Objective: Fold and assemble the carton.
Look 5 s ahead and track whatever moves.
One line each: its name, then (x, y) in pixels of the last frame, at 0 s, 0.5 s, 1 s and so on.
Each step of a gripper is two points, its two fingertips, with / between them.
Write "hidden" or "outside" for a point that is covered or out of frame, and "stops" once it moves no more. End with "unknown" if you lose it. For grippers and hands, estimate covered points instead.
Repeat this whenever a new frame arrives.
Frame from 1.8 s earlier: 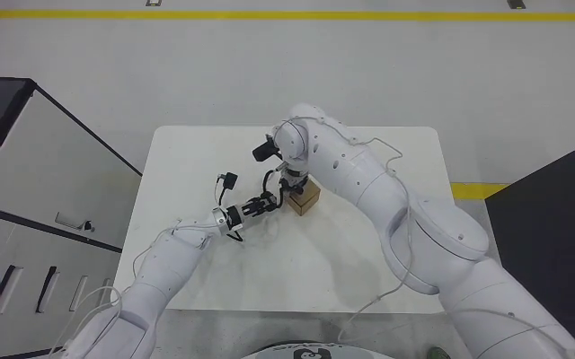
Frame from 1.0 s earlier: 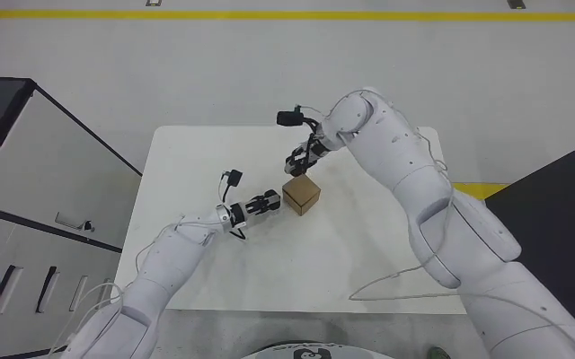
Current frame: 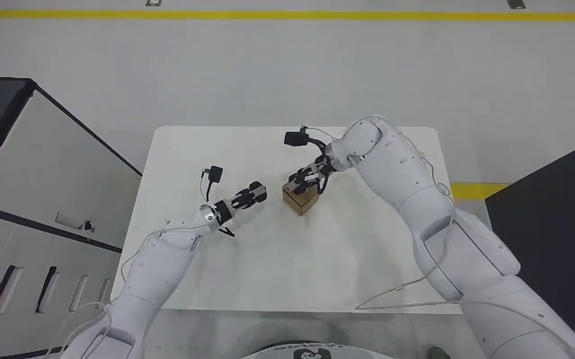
robot's left gripper: (266, 188)/(266, 188) (265, 187)/(265, 187) (266, 189)/(266, 189) (267, 189)/(267, 189) (267, 189)/(267, 189) (267, 189)/(268, 189) (269, 189)/(275, 187) (267, 188)/(278, 186) (270, 188)/(283, 190) (270, 188)/(283, 190) (263, 185)/(279, 202)
robot's right gripper: (290, 190)/(290, 189) (289, 195)/(289, 195) (289, 197)/(289, 197) (286, 191)/(287, 191) (287, 195)/(287, 195) (286, 195)/(287, 195) (277, 182)/(291, 177) (276, 177)/(293, 166) (299, 185)/(304, 165) (299, 185)/(304, 165) (309, 189)/(310, 166)

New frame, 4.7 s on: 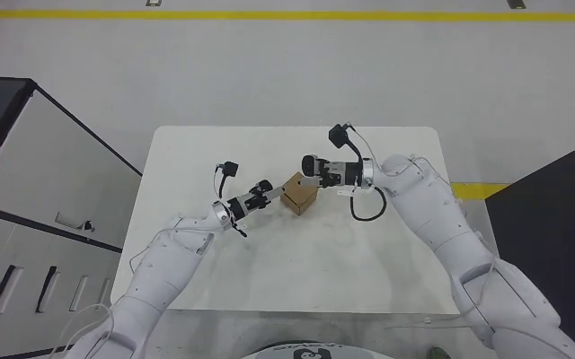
robot's left gripper: (270, 187)/(284, 190) (261, 182)/(285, 208) (264, 185)/(292, 217) (265, 184)/(295, 217) (270, 185)/(300, 218) (273, 186)/(305, 219) (276, 184)/(308, 215) (277, 183)/(310, 212) (276, 183)/(310, 212) (277, 184)/(311, 211) (284, 184)/(306, 202)
robot's right gripper: (299, 185)/(304, 165) (323, 187)/(321, 166) (331, 186)/(331, 167) (350, 183)/(348, 169) (371, 173)/(367, 165) stops

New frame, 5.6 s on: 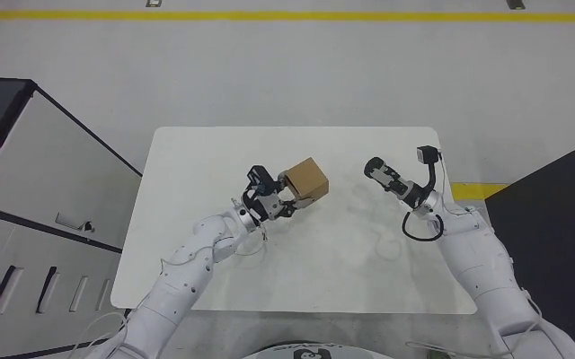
brown cardboard carton: (306, 181) (302, 177) (306, 173) (316, 170) (321, 161) (323, 152) (335, 154) (343, 163) (347, 179) (343, 181) (317, 165)
robot's left gripper: (293, 173)/(312, 198) (284, 156)/(303, 191) (286, 156)/(300, 198) (309, 137)/(315, 194) (309, 133)/(315, 192) (313, 108)/(316, 178) (322, 113)/(324, 185) (332, 123)/(330, 195) (337, 144)/(337, 213) (327, 154)/(334, 217) (292, 114)/(294, 152)

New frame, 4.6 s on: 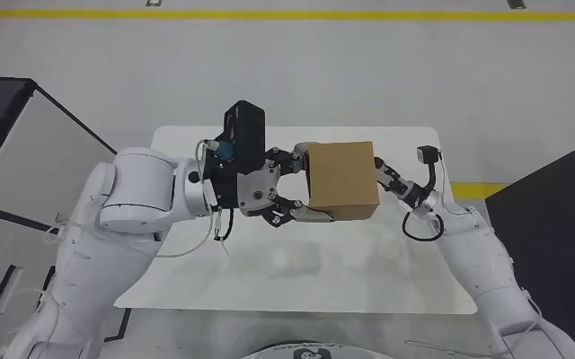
brown cardboard carton: (342, 180) (311, 161) (280, 142) (271, 134) (276, 135) (281, 136) (278, 147) (272, 161) (275, 169) (297, 179) (319, 171)
robot's left gripper: (326, 153)/(333, 215) (287, 115)/(282, 145) (284, 132)/(269, 145) (272, 145)/(238, 134) (280, 146)/(229, 101) (293, 163)/(249, 110) (307, 176)/(268, 114) (288, 200)/(244, 135) (289, 208)/(247, 140) (311, 212)/(270, 154) (324, 198)/(288, 155)

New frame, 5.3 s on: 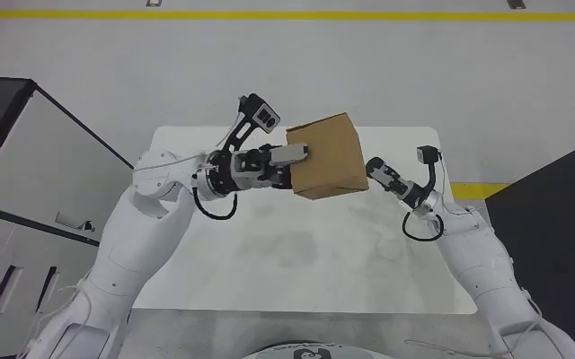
brown cardboard carton: (327, 157) (338, 165) (332, 160) (328, 164) (321, 158) (316, 157) (317, 149) (316, 153) (315, 178) (317, 190) (320, 189)
robot's left gripper: (328, 172)/(309, 153) (330, 170)/(327, 165) (316, 143)/(327, 180) (314, 138)/(324, 188) (305, 126)/(314, 191) (305, 130)/(313, 194) (293, 106)/(303, 158) (297, 115)/(310, 166) (308, 163)/(309, 199) (305, 183)/(312, 203) (309, 195)/(322, 193)

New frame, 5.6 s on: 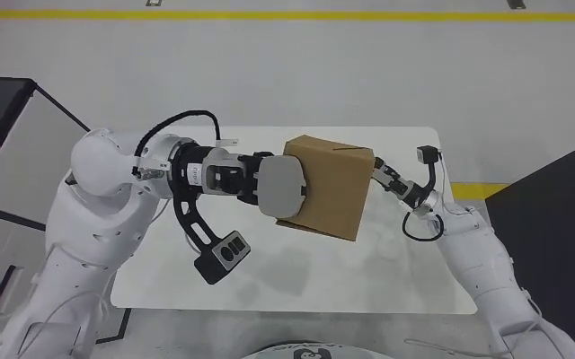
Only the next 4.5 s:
brown cardboard carton: (324, 187) (314, 173) (314, 173) (296, 152) (296, 136) (296, 121) (297, 113) (296, 135) (277, 147) (284, 158)
robot's left gripper: (305, 191)/(321, 176) (293, 193)/(310, 155) (293, 204)/(309, 151) (266, 159)/(305, 140) (265, 131)/(303, 137) (262, 75)/(297, 124) (274, 87)/(299, 139) (279, 108)/(297, 157) (268, 129)/(277, 173) (279, 144)/(283, 185)

